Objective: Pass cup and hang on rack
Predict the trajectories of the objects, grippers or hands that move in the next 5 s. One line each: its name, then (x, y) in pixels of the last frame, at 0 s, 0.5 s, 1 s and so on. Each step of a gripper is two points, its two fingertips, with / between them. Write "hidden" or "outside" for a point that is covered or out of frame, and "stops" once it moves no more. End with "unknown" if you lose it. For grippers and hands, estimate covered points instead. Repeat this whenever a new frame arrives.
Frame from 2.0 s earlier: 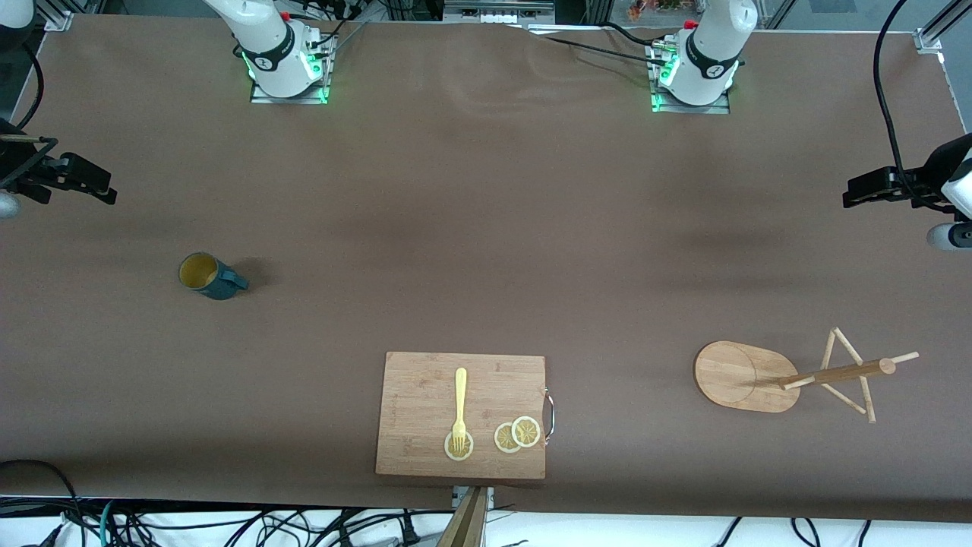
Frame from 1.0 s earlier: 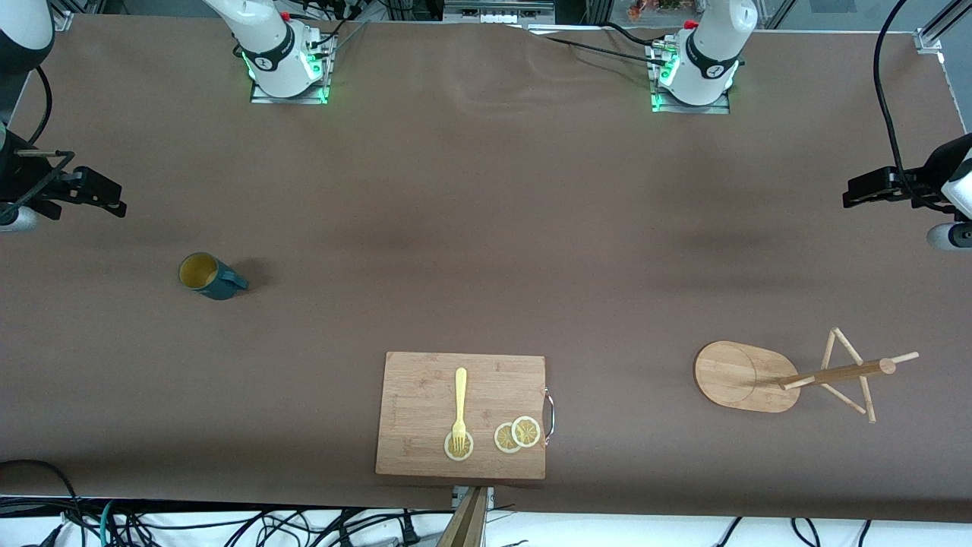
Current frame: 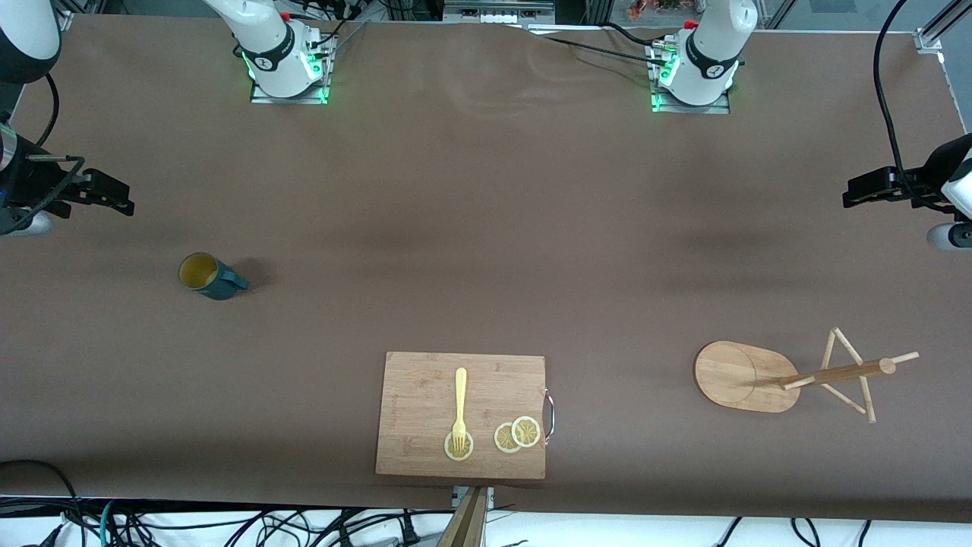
teal cup with yellow inside: (211, 277) (211, 277) (211, 277) (212, 277) (220, 279) (229, 281) (337, 265) (445, 250) (487, 251) (496, 260) (501, 264)
robot's left gripper: (846, 200)/(908, 200) (846, 200)/(908, 200) (843, 203)/(904, 203) (842, 203)/(904, 203) (842, 203)/(904, 203) (842, 203)/(903, 203) (841, 203)/(903, 203) (840, 204)/(902, 204) (824, 210)/(883, 211) (762, 214)/(813, 226) (685, 220)/(718, 251)
robot's right gripper: (71, 213)/(129, 211) (95, 215)/(147, 217) (111, 254)/(154, 257) (153, 260)/(189, 262) (185, 272)/(190, 273) (200, 280)/(202, 280) (278, 250)/(280, 250) (421, 235)/(423, 235) (480, 260)/(482, 260) (474, 265)/(502, 266) (365, 274)/(413, 285)

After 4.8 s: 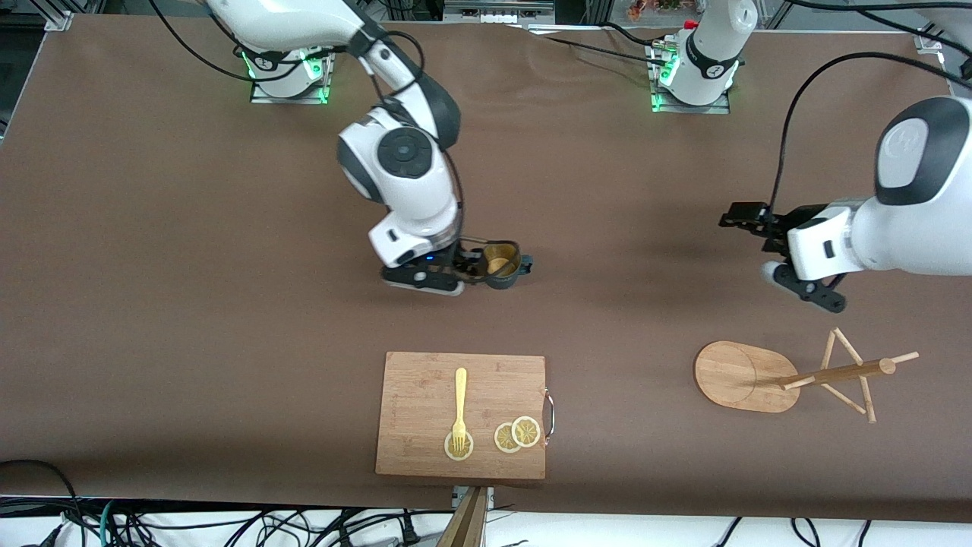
teal cup with yellow inside: (501, 264) (501, 264) (501, 264) (501, 264) (501, 264) (501, 264) (501, 264) (501, 264) (506, 269) (526, 278) (580, 269)
robot's left gripper: (721, 220)/(761, 243) (649, 226)/(676, 264) (606, 253)/(617, 294) (574, 252)/(579, 294) (542, 248)/(548, 287) (528, 246)/(534, 284) (522, 241)/(529, 278) (518, 243)/(524, 275) (520, 261)/(522, 270) (533, 269)/(536, 278) (600, 247)/(602, 256)
robot's right gripper: (425, 273)/(469, 281) (273, 289)/(326, 297) (191, 274)/(241, 268) (174, 202)/(214, 187) (92, 163)/(150, 146) (90, 178)/(149, 170) (45, 186)/(111, 182) (48, 167)/(114, 164) (58, 202)/(123, 197) (63, 198)/(127, 193) (69, 197)/(132, 191)

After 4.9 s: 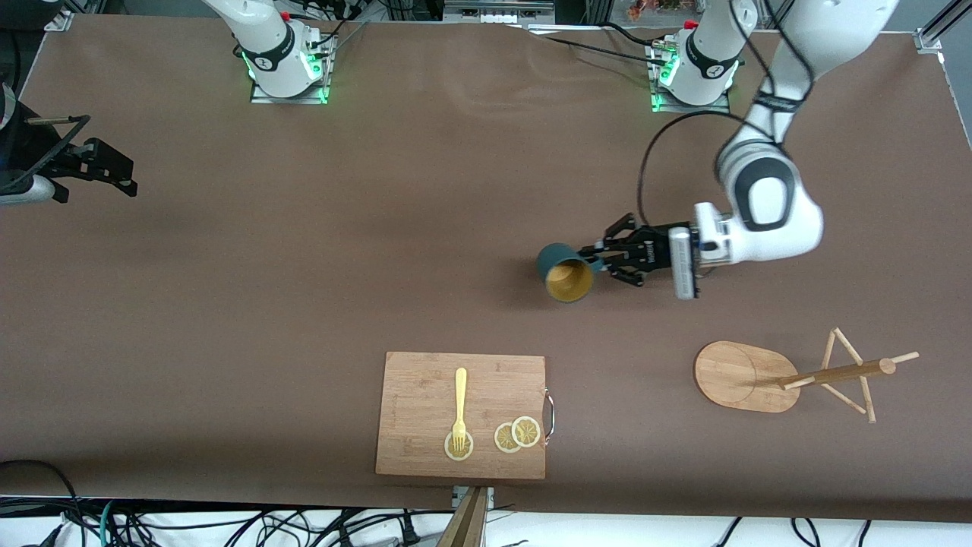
teal cup with yellow inside: (565, 272) (651, 253) (736, 233) (782, 252) (812, 282) (824, 308) (830, 325) (834, 334) (833, 335) stops
robot's left gripper: (582, 252)/(584, 262) (691, 210)/(689, 218) (757, 204)/(753, 209) (807, 222)/(799, 223) (833, 257)/(823, 257) (841, 284)/(831, 283) (844, 300)/(834, 300) (856, 308)/(845, 308) (852, 309)/(840, 308) (864, 298)/(824, 300) (841, 247)/(802, 247)

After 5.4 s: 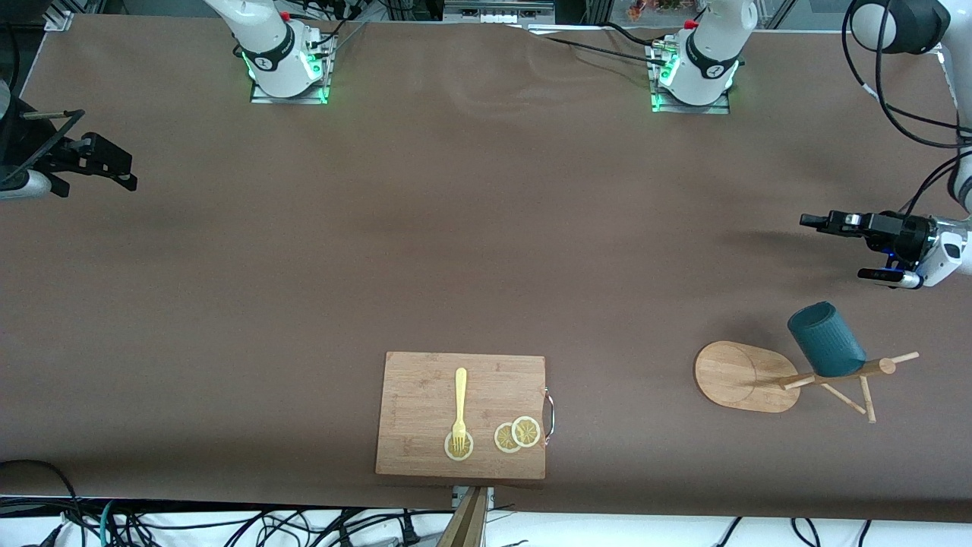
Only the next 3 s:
robot's left gripper: (828, 216)/(801, 218) (825, 193)/(814, 200) (832, 203)/(850, 213) (843, 240)/(893, 259) (900, 218)/(966, 236) (852, 193)/(915, 200) (848, 198)/(910, 198)

